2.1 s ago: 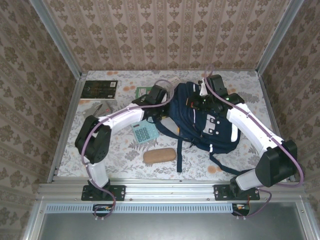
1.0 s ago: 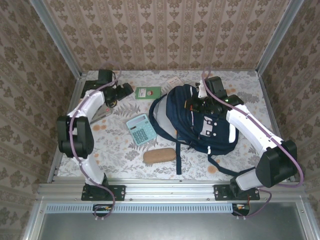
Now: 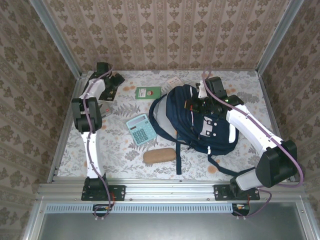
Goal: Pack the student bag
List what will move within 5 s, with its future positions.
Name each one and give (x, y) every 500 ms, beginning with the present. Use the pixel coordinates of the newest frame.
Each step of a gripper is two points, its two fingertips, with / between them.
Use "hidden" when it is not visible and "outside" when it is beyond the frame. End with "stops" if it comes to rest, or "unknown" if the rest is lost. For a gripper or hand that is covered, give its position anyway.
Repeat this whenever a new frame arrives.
navy blue backpack: (195, 120) (195, 120) (195, 120) (195, 121) (195, 121) (195, 121) (199, 123) (201, 124) stops
black paperback book: (99, 91) (113, 101) (119, 112) (114, 117) (115, 116) (120, 114) (120, 121) (120, 125) (121, 125) (122, 125) (124, 122)
light blue calculator: (142, 130) (142, 130) (142, 130) (142, 130) (142, 130) (142, 130) (144, 135) (146, 140) (146, 142) (146, 144) (145, 146)
grey booklet with red mark: (98, 112) (96, 117) (93, 120) (91, 122) (92, 122) (93, 121) (91, 123) stops
robot's left gripper: (113, 92)/(122, 82) (122, 104)/(132, 94) (128, 119)/(139, 111) (108, 140)/(121, 128) (114, 130)/(125, 119) (123, 116)/(133, 107) (126, 124)/(137, 116) (114, 133)/(126, 123) (107, 135)/(119, 125) (110, 132)/(119, 125) (113, 128)/(121, 122)
robot's right gripper: (186, 106)/(186, 106) (186, 105)/(186, 105) (185, 106)/(185, 106) (185, 106)/(185, 106) (185, 107)/(185, 107) (185, 108)/(185, 108) (187, 111)/(190, 111) (162, 109)/(168, 108) (139, 120)/(145, 119) (135, 127)/(141, 126) (135, 124)/(143, 123)

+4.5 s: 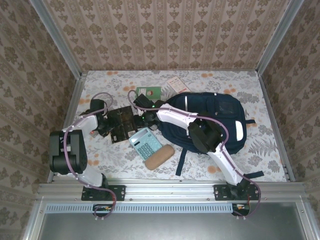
black paperback book: (122, 125) (124, 122) (125, 120) (125, 119) (124, 121) (126, 118) (133, 107) (139, 96) (144, 83) (147, 76) (147, 76)
robot's left gripper: (110, 132)/(119, 125) (113, 128)/(121, 122) (116, 126)/(124, 120) (116, 124)/(123, 119) (114, 125)/(122, 119) (109, 135)/(116, 128) (112, 136)/(119, 129) (114, 111)/(121, 101) (126, 97)/(130, 86) (138, 82)/(139, 72) (139, 72)/(138, 67)
robot's right gripper: (135, 127)/(141, 126) (135, 124)/(143, 123) (134, 121)/(141, 122) (131, 118)/(136, 120) (125, 116)/(129, 119) (127, 125)/(132, 126) (129, 124)/(130, 125) (142, 101)/(143, 101) (153, 90)/(154, 91) (151, 79)/(151, 80) (153, 81)/(153, 82)

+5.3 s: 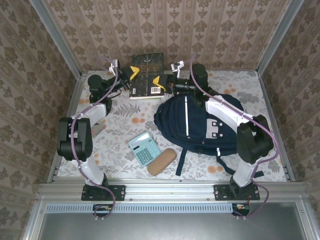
navy blue backpack: (201, 124) (201, 124) (201, 124) (201, 124) (201, 123) (202, 121) (202, 120) (203, 119) (203, 119) (204, 119) (208, 120)
black paperback book: (147, 76) (142, 81) (137, 93) (137, 98) (139, 100) (154, 106) (175, 113) (192, 118) (198, 120) hidden hidden
robot's left gripper: (140, 72)/(139, 70) (137, 75)/(136, 74) (130, 87)/(130, 86) (130, 92)/(130, 90) (130, 92)/(131, 91) (147, 98)/(148, 96) (171, 109)/(172, 107) (188, 108)/(190, 107) (180, 113)/(190, 106) (153, 105)/(166, 100) (163, 115)/(163, 115)
robot's right gripper: (154, 81)/(155, 83) (159, 87)/(164, 91) (171, 112)/(180, 112) (175, 115)/(184, 113) (180, 113)/(180, 113) (188, 103)/(188, 103) (190, 98)/(190, 98) (189, 97)/(189, 97) (192, 95)/(192, 95) (193, 96)/(193, 96) (196, 99)/(196, 99)

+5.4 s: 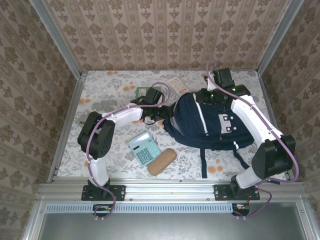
small green book: (149, 93) (149, 93) (148, 94) (144, 103) (139, 116) (138, 116) (138, 116) (138, 116) (138, 116) (139, 118) (139, 119)
robot's left gripper: (164, 117)/(171, 115) (148, 91)/(152, 90) (148, 91)/(151, 89) (143, 103)/(145, 101) (134, 114)/(138, 111) (121, 123)/(125, 120) (122, 128)/(126, 125) (123, 127)/(127, 123) (125, 121)/(129, 119) (126, 116)/(130, 113) (126, 116)/(130, 113)
robot's right gripper: (198, 98)/(201, 99) (187, 98)/(194, 99) (176, 104)/(183, 104) (172, 106)/(179, 107) (156, 111)/(163, 111) (147, 112)/(154, 112) (145, 111)/(153, 110) (145, 110)/(153, 109) (147, 114)/(153, 113) (148, 128)/(154, 127) (148, 120)/(154, 119)

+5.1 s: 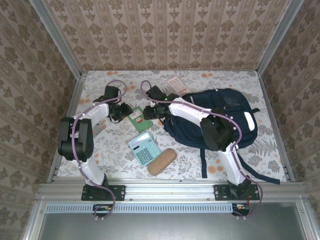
small green book: (139, 119) (139, 119) (138, 119) (142, 122) (143, 122) (143, 123) (144, 123) (144, 123) (143, 120) (143, 118) (149, 106)
robot's left gripper: (126, 116)/(131, 113) (128, 108)/(132, 105) (130, 111)/(134, 109) (127, 119)/(131, 116) (128, 117)/(132, 114) (130, 120)/(134, 118) (130, 121)/(134, 118) (130, 126)/(134, 123) (130, 124)/(133, 122) (133, 124)/(135, 122) (130, 120)/(137, 114)
robot's right gripper: (146, 117)/(153, 116) (149, 124)/(156, 124) (144, 126)/(151, 128) (149, 122)/(156, 124) (151, 122)/(159, 124) (149, 122)/(157, 124) (149, 122)/(157, 125) (150, 124)/(158, 126) (149, 122)/(155, 125) (142, 119)/(145, 121) (145, 112)/(147, 113)

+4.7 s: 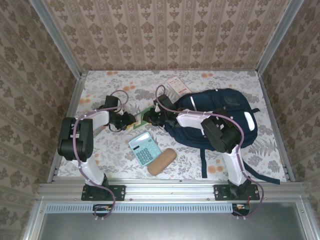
navy blue backpack: (211, 120) (211, 120) (211, 120) (211, 120) (211, 120) (211, 120) (211, 120) (211, 120) (206, 115) (204, 112) (205, 112)
small green book: (143, 117) (153, 98) (161, 86) (158, 83) (157, 83) (154, 87) (150, 94) (150, 97) (156, 102) (176, 112) hidden
robot's left gripper: (132, 125)/(135, 122) (131, 110)/(139, 102) (143, 89)/(147, 80) (150, 84)/(151, 78) (152, 77)/(152, 76) (144, 81)/(144, 80) (143, 90)/(144, 89) (142, 92)/(143, 91) (149, 98)/(150, 96) (178, 108)/(179, 107) (186, 107)/(187, 107)
robot's right gripper: (143, 120)/(145, 121) (152, 100)/(154, 101) (160, 89)/(161, 91) (159, 85)/(160, 87) (160, 83)/(160, 85) (180, 99)/(189, 103) (186, 121)/(196, 118) (190, 120)/(190, 120) (194, 102)/(194, 102) (194, 98)/(194, 98) (198, 96)/(198, 96)

